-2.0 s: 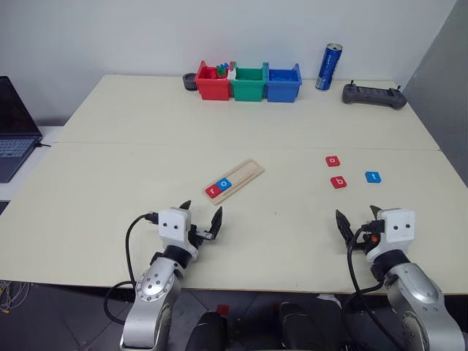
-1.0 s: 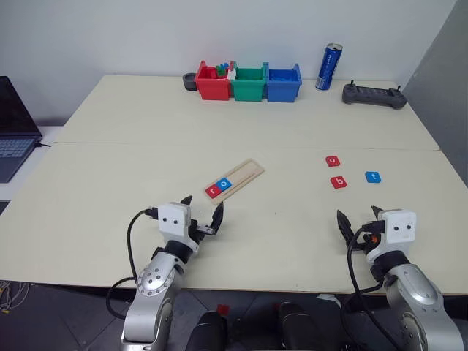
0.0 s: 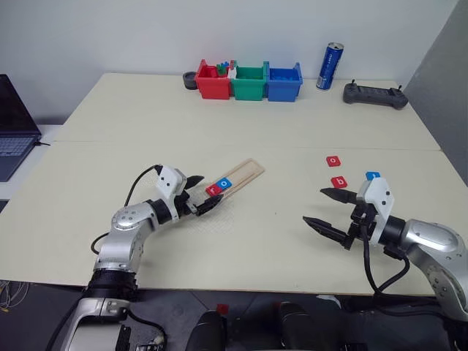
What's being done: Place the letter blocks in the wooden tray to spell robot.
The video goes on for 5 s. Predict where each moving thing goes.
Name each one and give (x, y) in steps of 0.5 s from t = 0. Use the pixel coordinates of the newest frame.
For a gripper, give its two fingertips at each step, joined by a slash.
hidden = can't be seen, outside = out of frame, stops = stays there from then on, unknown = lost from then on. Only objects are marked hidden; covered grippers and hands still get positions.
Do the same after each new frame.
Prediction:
wooden tray: (233, 181) (233, 181) (233, 181) (235, 181) (256, 195) (274, 214) (282, 224) (288, 224) (295, 224) stops
red letter r block: (214, 191) (214, 191) (214, 191) (214, 189) (231, 200) (246, 212) (252, 220) (259, 219) (266, 219) stops
blue letter o block: (224, 184) (224, 184) (224, 184) (225, 183) (244, 196) (260, 211) (267, 221) (273, 220) (280, 220) stops
left gripper: (204, 177)/(224, 195) (205, 180)/(223, 197) (207, 181)/(224, 200) (209, 181)/(224, 198) (229, 191)/(239, 212) (247, 202)/(251, 227) (255, 209)/(255, 236) (261, 208)/(261, 235) (268, 206)/(268, 235) (265, 205)/(265, 235) (256, 194)/(269, 221)
right gripper: (303, 217)/(320, 190) (303, 217)/(320, 191) (303, 220)/(320, 194) (303, 218)/(321, 192) (306, 220)/(322, 189) (307, 230)/(319, 196) (309, 236)/(318, 200) (309, 236)/(319, 201) (307, 235)/(319, 200) (306, 234)/(317, 200) (312, 206)/(335, 184)

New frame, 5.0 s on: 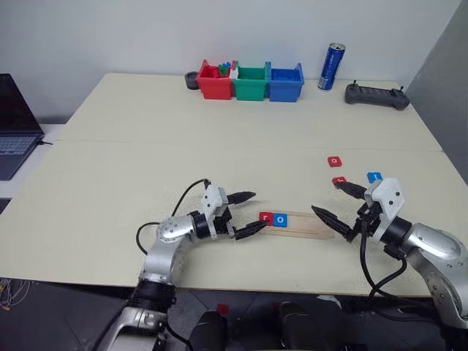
red letter b block: (340, 183) (339, 182) (339, 182) (338, 182) (337, 181) (347, 202) (358, 228) (358, 229) (361, 230) (357, 229) (354, 227)
left gripper: (256, 194)/(269, 221) (255, 193)/(270, 221) (255, 192)/(271, 220) (255, 193)/(271, 221) (254, 194)/(271, 222) (255, 197)/(270, 226) (255, 201)/(270, 230) stops
right gripper: (312, 206)/(335, 184) (320, 193)/(345, 179) (328, 184)/(352, 178) (326, 183)/(349, 178) (325, 183)/(347, 179) (338, 204)/(355, 200) (350, 230)/(367, 227) (345, 229)/(373, 225) (345, 237)/(360, 206) (346, 236)/(356, 210) (348, 235)/(352, 215)

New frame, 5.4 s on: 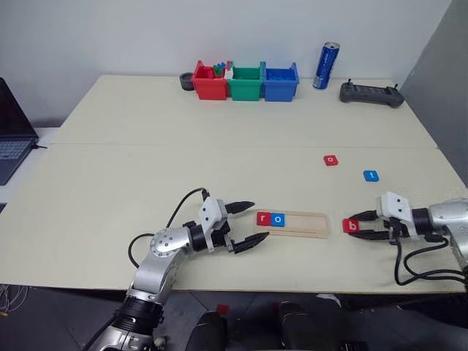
red letter b block: (351, 226) (315, 214) (298, 219) (298, 218) (297, 220) (297, 218) (296, 218) (295, 221) stops
right gripper: (349, 234)/(349, 218) (312, 222)/(313, 206) (295, 227)/(297, 211) (295, 226)/(298, 211) (293, 228)/(295, 213) (293, 226)/(295, 210) (293, 226)/(295, 210) (293, 233)/(296, 205) (307, 217)/(310, 198) (326, 192)/(331, 185) (319, 173)/(341, 161)

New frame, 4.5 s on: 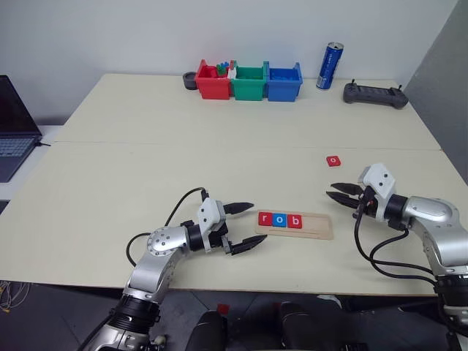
red letter o block: (333, 161) (333, 161) (332, 160) (330, 160) (327, 159) (334, 169) (350, 196) (356, 215) (352, 225) (351, 229) (351, 229)
left gripper: (254, 205)/(267, 235) (257, 199)/(271, 230) (258, 197)/(272, 227) (258, 196)/(271, 226) (256, 196)/(269, 226) (255, 196)/(268, 227) (256, 198)/(268, 229) stops
right gripper: (326, 192)/(331, 185) (319, 173)/(341, 161) (321, 166)/(343, 157) (319, 162)/(341, 156) (319, 161)/(336, 156) (327, 173)/(342, 166) (344, 201)/(358, 192) (349, 220)/(364, 212) (342, 229)/(363, 219) (348, 224)/(374, 213) (362, 237)/(382, 215)

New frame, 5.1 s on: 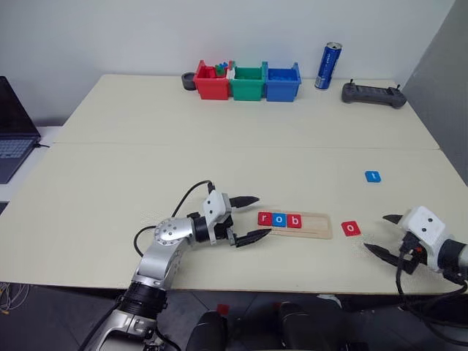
red letter o block: (351, 229) (352, 230) (352, 228) (350, 226) (337, 222) (313, 217) (312, 220) stops
right gripper: (364, 243)/(382, 217) (352, 235)/(358, 205) (347, 244)/(351, 214) (345, 238)/(349, 216) (335, 230)/(338, 215) (311, 225)/(313, 210) (311, 228)/(313, 212) (316, 230)/(319, 213) (329, 231)/(337, 211) (338, 231)/(346, 215) (327, 228)/(333, 217)

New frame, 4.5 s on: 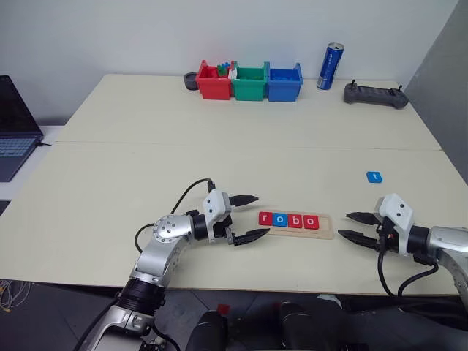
right gripper: (338, 231)/(346, 215) (327, 228)/(333, 217) (317, 225)/(320, 218) (309, 222)/(309, 219) (317, 222)/(318, 219) (315, 223)/(316, 220) (315, 220)/(317, 217) (322, 220)/(324, 217) (350, 195)/(366, 184) (360, 179)/(383, 172) (362, 177)/(384, 173)

